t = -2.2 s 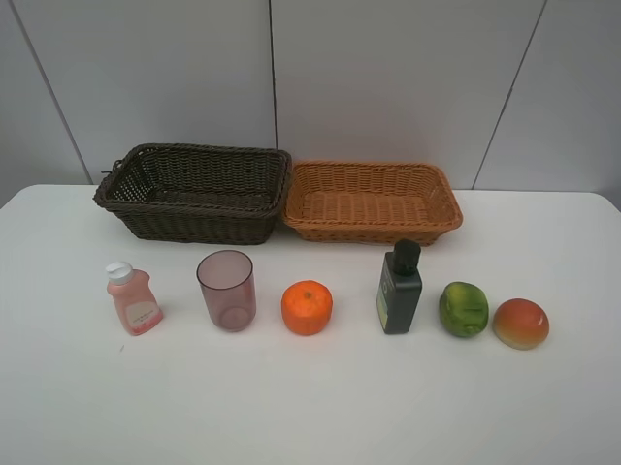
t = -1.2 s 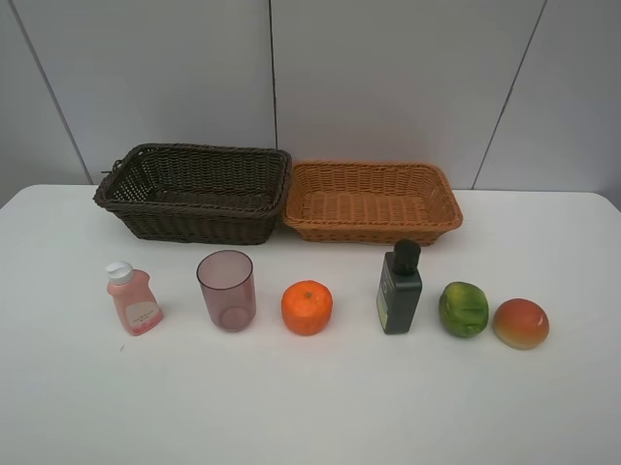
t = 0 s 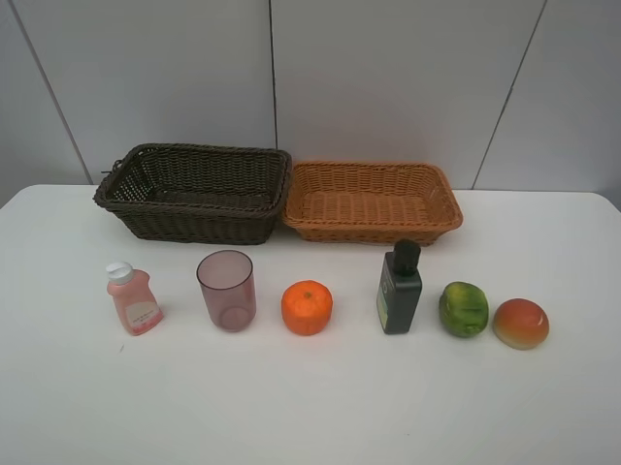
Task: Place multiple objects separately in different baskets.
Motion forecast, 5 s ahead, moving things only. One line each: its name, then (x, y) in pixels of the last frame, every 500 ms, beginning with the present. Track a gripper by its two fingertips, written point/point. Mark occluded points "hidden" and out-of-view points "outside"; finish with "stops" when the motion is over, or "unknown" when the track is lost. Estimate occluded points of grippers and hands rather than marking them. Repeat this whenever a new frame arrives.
pink bottle with white cap: (134, 299) (134, 299) (134, 299) (134, 299) (134, 299) (134, 299) (134, 299) (134, 300) (137, 302) (136, 298) (128, 266)
black robot gripper: outside outside outside outside (50, 275)/(34, 247) (110, 298)/(101, 265) (136, 314)/(130, 280) (144, 318)/(137, 288) (143, 312)/(138, 295) (142, 307)/(137, 291) (137, 272)/(132, 257)

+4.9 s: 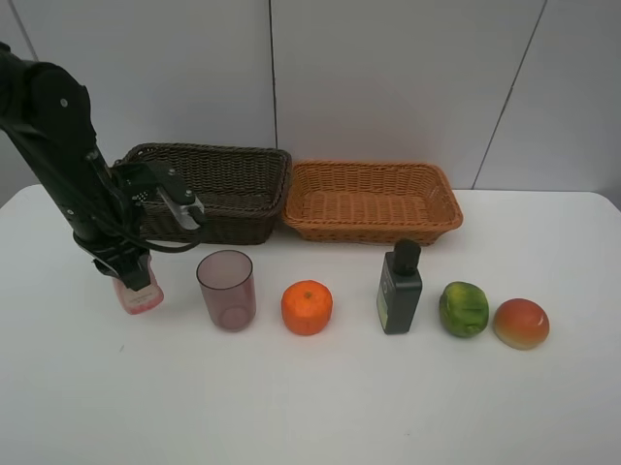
pink bottle with white cap: (133, 279) (114, 193) (134, 128) (173, 152) (179, 168) (200, 173) (225, 180) (239, 188) stops
black robot gripper: (141, 286)/(136, 270) (126, 199)/(122, 184) (143, 137)/(141, 124) (179, 167)/(177, 153) (183, 182)/(181, 169) (187, 188)/(189, 171) (191, 191)/(196, 172) (189, 182)/(195, 165) (177, 154)/(183, 133) (199, 162)/(203, 125) (240, 219)/(245, 176)

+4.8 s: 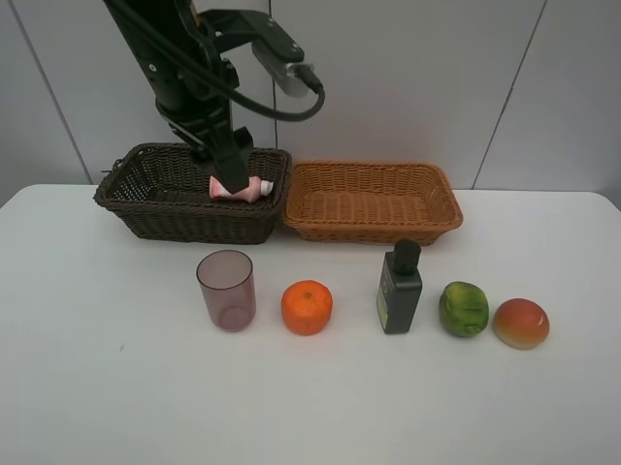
translucent purple cup: (227, 290) (227, 290) (227, 290) (227, 290) hidden hidden (230, 295) (223, 280) (204, 230) (184, 180) (169, 146)
black robot gripper: (238, 189)/(245, 147) (244, 263)/(245, 220) (248, 306)/(250, 265) (243, 324)/(244, 283) (239, 338)/(240, 295) (239, 341)/(240, 301) (243, 332)/(242, 302) (236, 317)/(235, 287) (217, 265)/(216, 236) (198, 212)/(197, 186) (182, 174)/(181, 150)

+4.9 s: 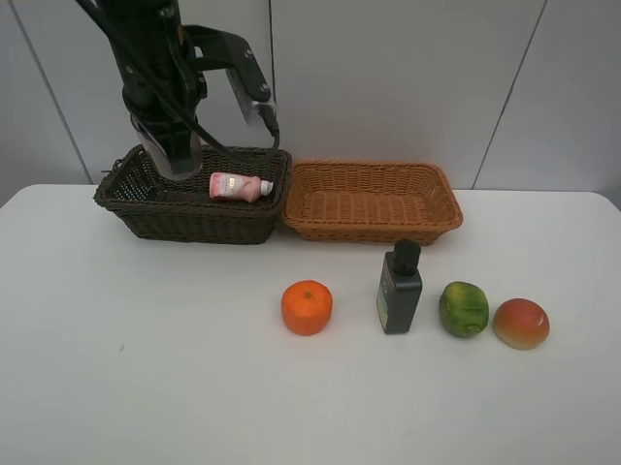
translucent purple cup: (170, 142) (167, 156) (164, 169) (167, 174) (171, 176) stops
black robot gripper: (183, 171)/(182, 147) (176, 181)/(176, 158) (168, 190)/(170, 170) (167, 193)/(173, 173) (169, 196)/(178, 173) (169, 190)/(180, 167) (167, 165)/(176, 142) (182, 145)/(189, 113) (214, 141)/(221, 92) (264, 189)/(273, 138) (310, 269)/(322, 232)

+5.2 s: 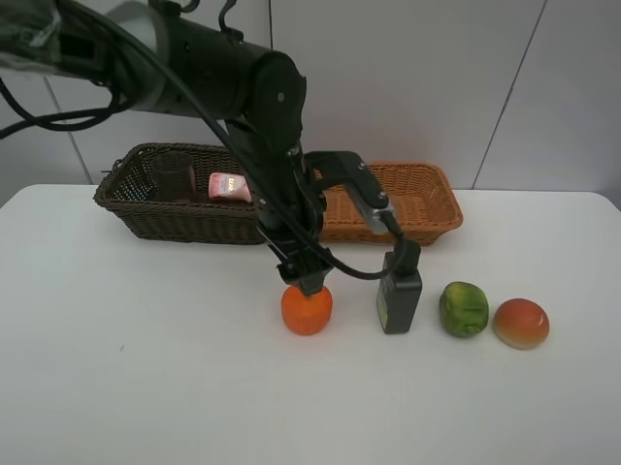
orange fruit: (307, 307) (307, 307) (307, 307) (307, 307) (307, 307) (308, 306) (311, 287) (322, 211) (337, 168) (346, 163) (353, 176)
black robot gripper: (312, 293)/(323, 261) (314, 312)/(327, 282) (312, 326)/(322, 293) (312, 335)/(321, 299) (313, 341)/(320, 303) (314, 335)/(320, 301) (319, 312)/(323, 282) (334, 233)/(340, 205) (347, 197)/(354, 170) (352, 197)/(358, 171) (346, 203)/(353, 179)

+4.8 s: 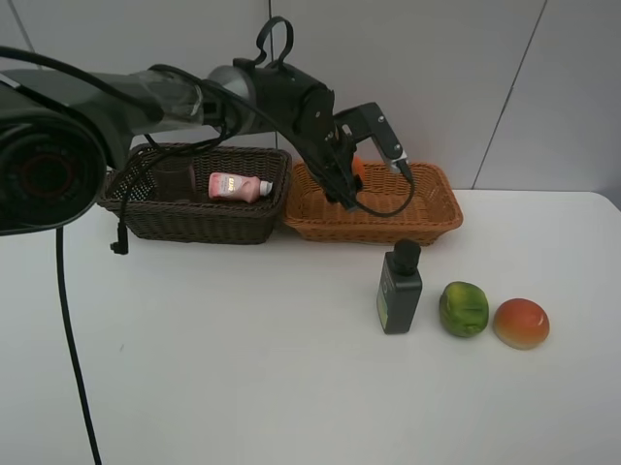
orange fruit: (344, 173) (367, 181) (389, 188) (412, 195) stops
black robot gripper: (348, 205)/(356, 181) (341, 199)/(349, 175) (334, 193)/(342, 168) (327, 187)/(335, 162) (240, 201)/(233, 158) (150, 216)/(126, 155) (74, 229)/(37, 152) outside outside outside outside

